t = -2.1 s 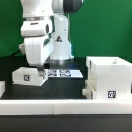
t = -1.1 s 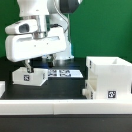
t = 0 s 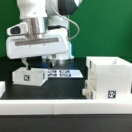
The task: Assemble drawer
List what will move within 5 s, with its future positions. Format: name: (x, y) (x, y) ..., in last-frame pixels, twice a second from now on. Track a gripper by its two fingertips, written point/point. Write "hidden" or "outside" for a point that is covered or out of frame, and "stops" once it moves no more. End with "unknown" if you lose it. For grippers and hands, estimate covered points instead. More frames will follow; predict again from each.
white drawer tray with knob: (30, 76) (30, 76) (30, 76) (30, 76) (30, 77) (38, 78) (51, 73) (54, 75) (57, 77) (62, 77) (68, 77)
gripper: (31, 70)/(49, 68) (37, 72)/(54, 72) (34, 79)/(52, 78) (37, 79)/(49, 79) (44, 79)/(45, 79) (51, 78)/(52, 78) (66, 71)/(67, 71) (63, 74)/(65, 73) (61, 75)/(62, 75) (60, 75)/(60, 75) (59, 75)/(59, 75)

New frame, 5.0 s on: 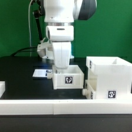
white drawer tray with knob: (68, 77) (73, 76) (73, 78) (75, 79) (77, 79) (79, 79) (80, 79) (81, 79) (79, 79) (79, 79) (81, 80)
gripper: (59, 75)/(59, 75) (64, 74)/(64, 74) (64, 76)/(64, 75) (66, 77)/(65, 77) (67, 76)/(67, 76) (69, 77)/(69, 76) (70, 77)/(70, 76) (70, 77)/(70, 76) (69, 77)/(68, 77) (68, 77)/(68, 77) (71, 77)/(70, 77)

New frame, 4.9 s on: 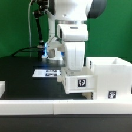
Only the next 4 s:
white drawer tray with knob: (80, 80) (85, 79) (86, 80) (86, 80) (86, 80) (86, 80) (86, 80) (87, 79) (95, 79)
gripper: (70, 78)/(69, 77) (74, 78)/(74, 77) (75, 78)/(74, 77) (77, 72)/(73, 67) (66, 67)/(62, 61) (61, 73)/(57, 66) (56, 79)/(52, 71) (65, 85)/(62, 75) (78, 85)/(74, 75)

